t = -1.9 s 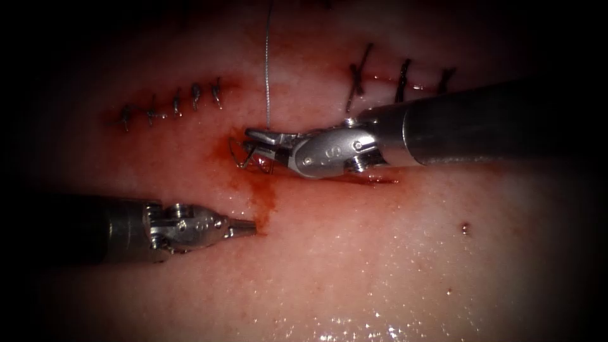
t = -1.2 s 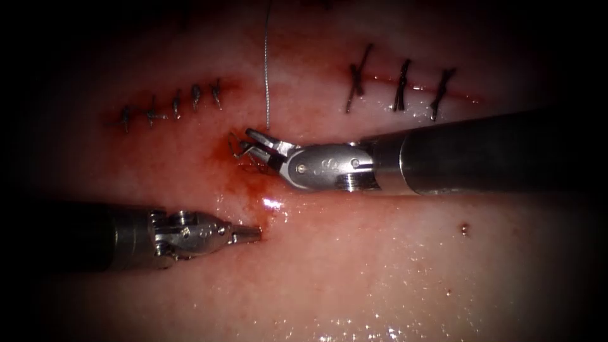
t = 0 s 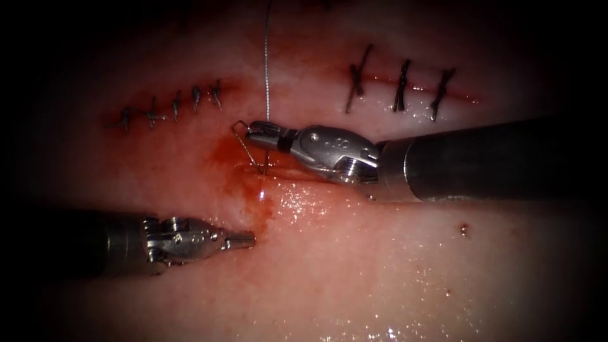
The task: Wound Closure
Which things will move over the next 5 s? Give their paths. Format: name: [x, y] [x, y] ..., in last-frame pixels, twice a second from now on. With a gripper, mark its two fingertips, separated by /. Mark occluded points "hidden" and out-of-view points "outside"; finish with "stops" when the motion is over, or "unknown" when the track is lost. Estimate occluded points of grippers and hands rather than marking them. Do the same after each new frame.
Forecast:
curved suture needle: [265, 159] [265, 158] [264, 159] [250, 154] [230, 147] [237, 150] [255, 151] [258, 152] [260, 153] [264, 152] [266, 153]
right gripper: [251, 124]/[246, 136] [251, 123]/[246, 136] [248, 125]/[244, 138] [240, 131]/[236, 143] [228, 140]/[224, 149] [237, 136]/[232, 152] [272, 119]/[264, 150] [277, 112]/[267, 156] [263, 121]/[254, 161] [259, 128]/[254, 151] [260, 131]/[256, 145]

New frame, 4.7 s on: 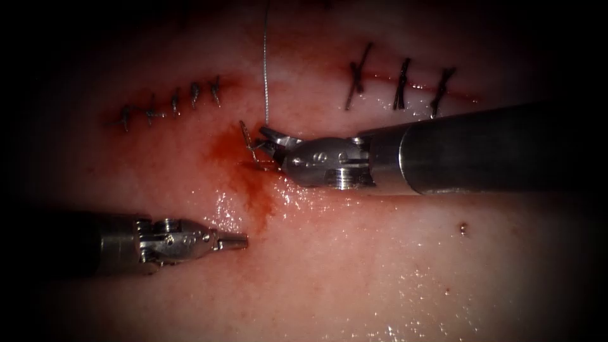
curved suture needle: [265, 152] [266, 153] [265, 158] [258, 159] [262, 156] [268, 154] [270, 151] [271, 147] [268, 150] [260, 163] [252, 174]
left gripper: [248, 238]/[248, 246] [247, 239]/[247, 247] [248, 240]/[248, 248] [249, 241]/[249, 249] [250, 241]/[250, 249] [251, 240]/[251, 247] [250, 240]/[250, 247] [250, 240]/[250, 248] [249, 241]/[249, 249] [248, 243]/[248, 251] [232, 243]/[232, 251]
right gripper: [261, 130]/[257, 143] [258, 132]/[256, 146] [257, 128]/[252, 140] [246, 127]/[241, 139] [252, 128]/[248, 140] [257, 124]/[253, 136] [257, 116]/[254, 128] [257, 107]/[254, 119] [254, 107]/[250, 118] [246, 119]/[243, 132] [239, 134]/[235, 145]

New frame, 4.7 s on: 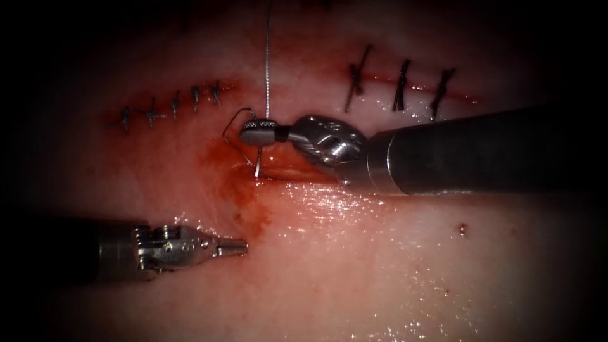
curved suture needle: [257, 168] [249, 179] [243, 200] [253, 196] [266, 177] [269, 171] [270, 171] [267, 186] [250, 200] [221, 210] [188, 222]
gray suture thread: [265, 109] [263, 116] [262, 123] [264, 120] [266, 116] [266, 116] [267, 116] [269, 122] [268, 125] [266, 126] [266, 129]
left gripper: [247, 243]/[247, 252] [222, 242]/[222, 250] [206, 236]/[206, 245] [213, 224]/[213, 232] [219, 193]/[219, 221] [235, 185]/[233, 217] [254, 192]/[250, 218] [258, 202]/[255, 220] [244, 203]/[240, 213] [218, 207]/[212, 218] [187, 221]/[182, 233]
right gripper: [243, 124]/[239, 137] [236, 140]/[232, 150] [232, 164]/[228, 174] [248, 166]/[243, 188] [293, 141]/[290, 173] [315, 135]/[314, 169] [311, 140]/[311, 175] [309, 143]/[309, 178] [306, 145]/[306, 180] [289, 156]/[291, 195] [262, 175]/[268, 219]

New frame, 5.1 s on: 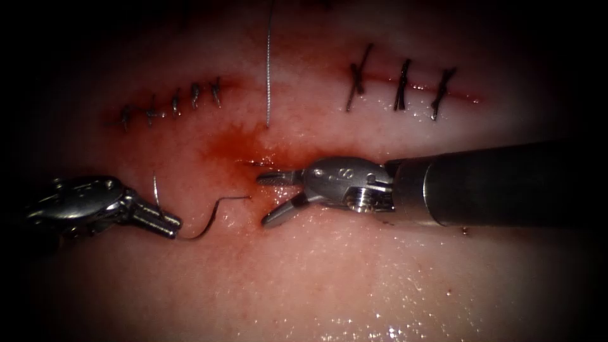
curved suture needle: [181, 224] [141, 237] [117, 251] [99, 255] [87, 245] [76, 236] [90, 238] [97, 236] [84, 222] [90, 213] [94, 198]
gray suture thread: [266, 130] [261, 140] [252, 175] [244, 189] [240, 176] [236, 162] [235, 187] [228, 202] [209, 186] [210, 182] [216, 191]
left gripper: [181, 223]/[176, 236] [137, 241]/[133, 257] [116, 256]/[114, 272] [101, 259]/[103, 274] [91, 247]/[93, 261] [80, 235]/[84, 249] [95, 240]/[99, 253] [102, 240]/[107, 252] [89, 226]/[94, 237] [94, 218]/[99, 230] [97, 204]/[101, 215]
right gripper: [257, 179]/[263, 224] [245, 191]/[246, 213] [236, 251]/[236, 259] [232, 268]/[231, 277] [234, 234]/[233, 242] [235, 200]/[235, 207] [225, 259]/[225, 268] [224, 286]/[225, 307] [240, 228]/[244, 278] [244, 195]/[244, 220] [238, 249]/[237, 258]

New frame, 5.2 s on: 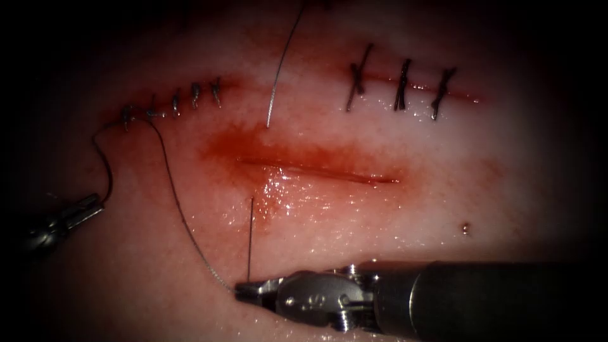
curved suture needle: [95, 190] [95, 192] [96, 193] [101, 193] [102, 194] [105, 196] [109, 198] [111, 198] stops
gray suture thread: [219, 199] [208, 199] [197, 200] [195, 200] [195, 200] [202, 221] [209, 242] [211, 242] [213, 242] [214, 243] [218, 244]
left gripper: [98, 197]/[103, 208] [98, 198]/[103, 210] [98, 200]/[103, 211] [102, 202]/[108, 213] [104, 203]/[110, 215] [108, 205]/[114, 216] [112, 206]/[117, 217] [114, 206]/[120, 217] stops
right gripper: [236, 287]/[236, 296] [239, 260]/[243, 288] [243, 233]/[250, 279] [244, 188]/[248, 234] [240, 202]/[241, 218] [235, 275]/[235, 279] [229, 341]/[231, 341] [230, 304]/[243, 323] [242, 225]/[256, 272] [245, 209]/[255, 247] [250, 249]/[255, 270]

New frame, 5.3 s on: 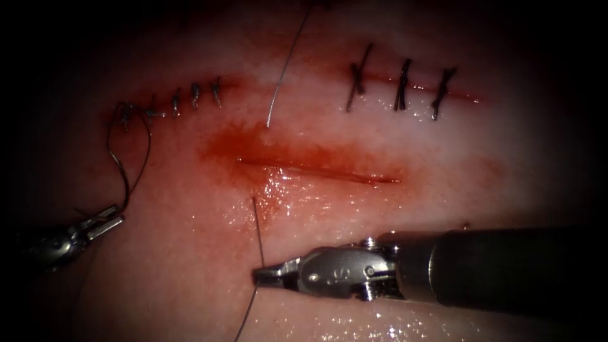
gray suture thread: [220, 245] [215, 247] [210, 245] [209, 245] [202, 236] [203, 236] [229, 241] [231, 238] [237, 232] [246, 223] [248, 219]
right gripper: [254, 273]/[255, 283] outside [230, 293]/[248, 341] [230, 225]/[245, 271] [239, 193]/[243, 209] [242, 215]/[243, 224] [249, 326]/[251, 336] [243, 320]/[258, 340] [238, 272]/[260, 305] [237, 198]/[250, 229] [240, 188]/[242, 198]

